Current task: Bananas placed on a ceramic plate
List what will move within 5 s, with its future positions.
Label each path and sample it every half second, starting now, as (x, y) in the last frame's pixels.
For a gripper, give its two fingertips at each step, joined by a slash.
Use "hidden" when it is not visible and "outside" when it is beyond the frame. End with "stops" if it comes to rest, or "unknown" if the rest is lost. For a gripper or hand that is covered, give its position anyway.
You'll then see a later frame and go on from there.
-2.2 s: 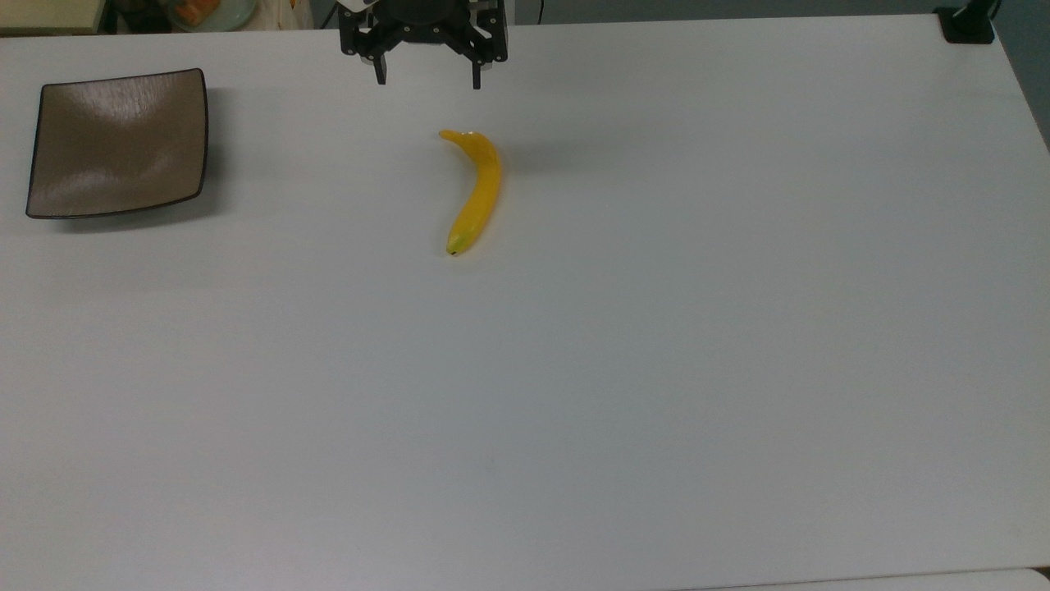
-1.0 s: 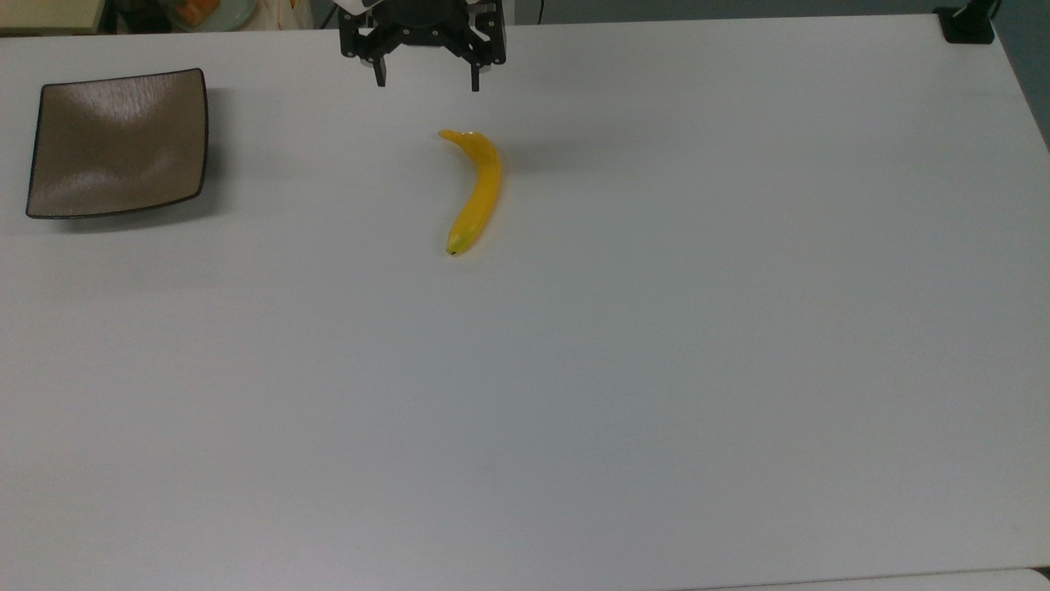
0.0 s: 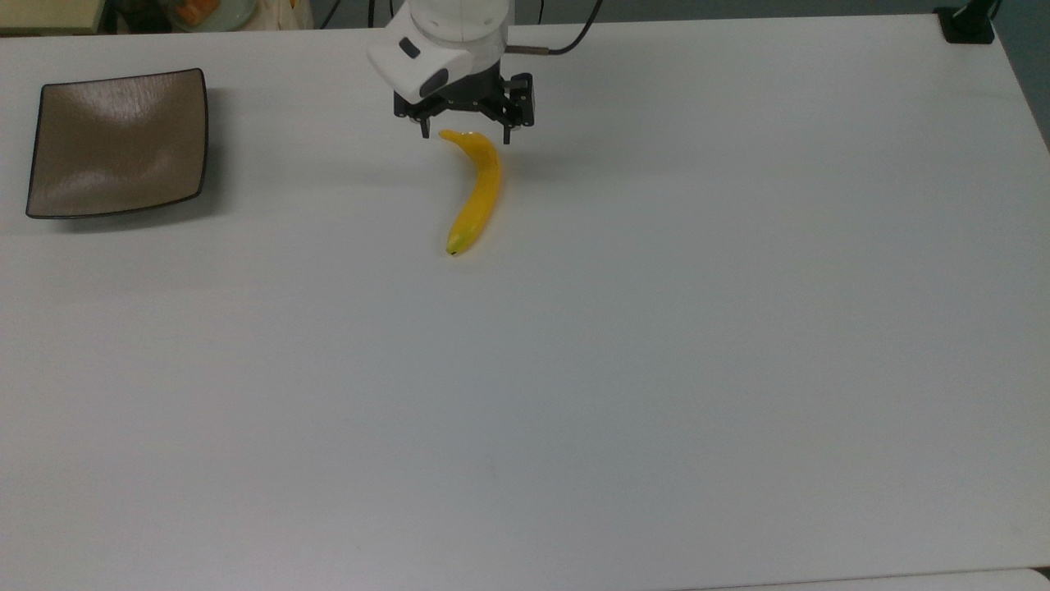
yellow banana: (482, 190) (482, 190) (482, 190) (482, 190) (482, 190) (482, 190) (477, 182) (445, 148) (378, 105) (298, 83) (209, 70)
gripper: (430, 133)/(504, 138) (449, 155)/(518, 162) (454, 166)/(520, 173) (457, 173)/(521, 181) (468, 177)/(513, 183) (482, 180)/(503, 183) (480, 181)/(501, 184) (443, 139)/(466, 140) (372, 84)/(396, 84) (314, 68)/(339, 67) (220, 54)/(244, 52)

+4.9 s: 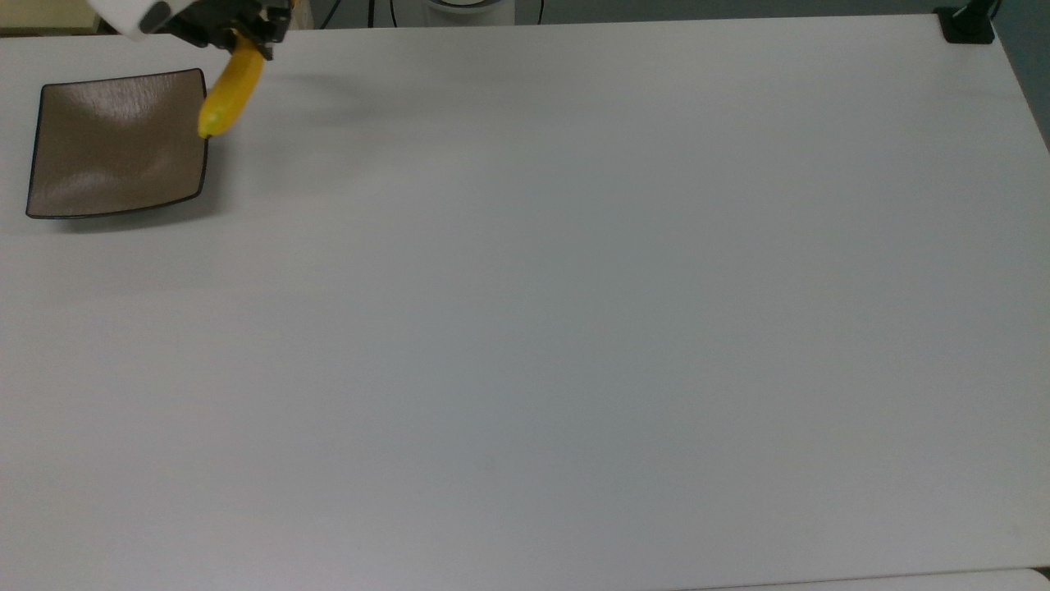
yellow banana: (238, 72) (138, 63) (117, 125) (139, 143) (130, 144) stops
gripper: (254, 58)/(278, 57) (147, 53)/(172, 51) (116, 106)/(149, 105) (83, 99)/(160, 97) (112, 72)/(189, 71) (189, 55)/(268, 56) (286, 50)/(368, 52) (332, 55)/(416, 56) (375, 67)/(458, 67) (398, 90)/(481, 89) (405, 103)/(488, 101)

